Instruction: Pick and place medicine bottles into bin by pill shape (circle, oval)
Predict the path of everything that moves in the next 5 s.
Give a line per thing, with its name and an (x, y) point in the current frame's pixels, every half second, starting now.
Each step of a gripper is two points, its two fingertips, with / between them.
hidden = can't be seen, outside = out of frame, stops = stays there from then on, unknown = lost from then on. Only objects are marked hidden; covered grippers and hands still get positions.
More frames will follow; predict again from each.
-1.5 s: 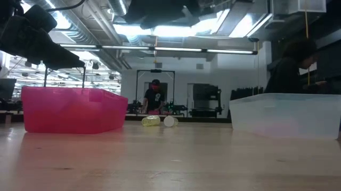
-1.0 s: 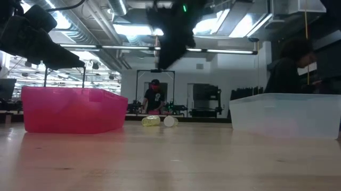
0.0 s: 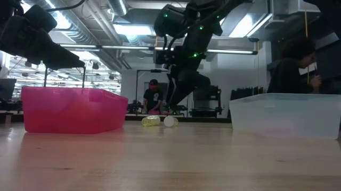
white-capped medicine bottle: (170, 121) (171, 121) (171, 121) (177, 114) (192, 96) (214, 77) (254, 69) (282, 75) hidden hidden hidden
robot's right gripper: (170, 107)/(167, 103) (173, 116)/(170, 112) (174, 128)/(169, 123) (173, 129)/(174, 126) (183, 111)/(184, 109) (219, 83)/(217, 80) (255, 68)/(252, 65) (282, 83)/(281, 79) (273, 83)/(273, 79) (269, 82)/(270, 76) (211, 64)/(219, 62)

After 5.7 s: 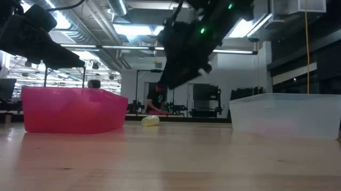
yellow translucent medicine bottle: (151, 121) (151, 121) (151, 121) (151, 121) (155, 121) (171, 121) (173, 121) (177, 115) (199, 86) (222, 57) (241, 37)
robot's right gripper: (160, 87)/(169, 88) (153, 102)/(162, 102) (144, 93)/(148, 92) (151, 96)/(152, 94) (143, 110)/(146, 108) (156, 122)/(158, 120) (175, 115)/(178, 113) (177, 129)/(179, 128) (181, 114)/(183, 113) (218, 69)/(220, 68) (251, 35)/(252, 35)

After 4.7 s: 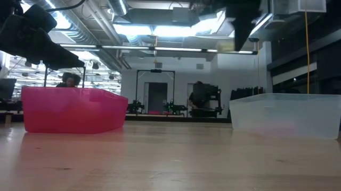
yellow translucent medicine bottle: (231, 46) (247, 32) (260, 43) hidden hidden hidden hidden hidden hidden hidden hidden
robot's right gripper: (235, 54)/(236, 52) (256, 28)/(256, 28) (273, 54)/(272, 53) (277, 61)/(277, 59) (278, 61)/(279, 60) (241, 50)/(240, 52) outside outside outside outside outside

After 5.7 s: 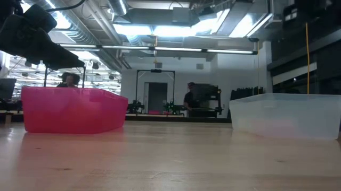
robot's right gripper: outside (319, 2)/(296, 12) outside/(299, 7) (317, 16)/(295, 24) (313, 22)/(292, 30) stops

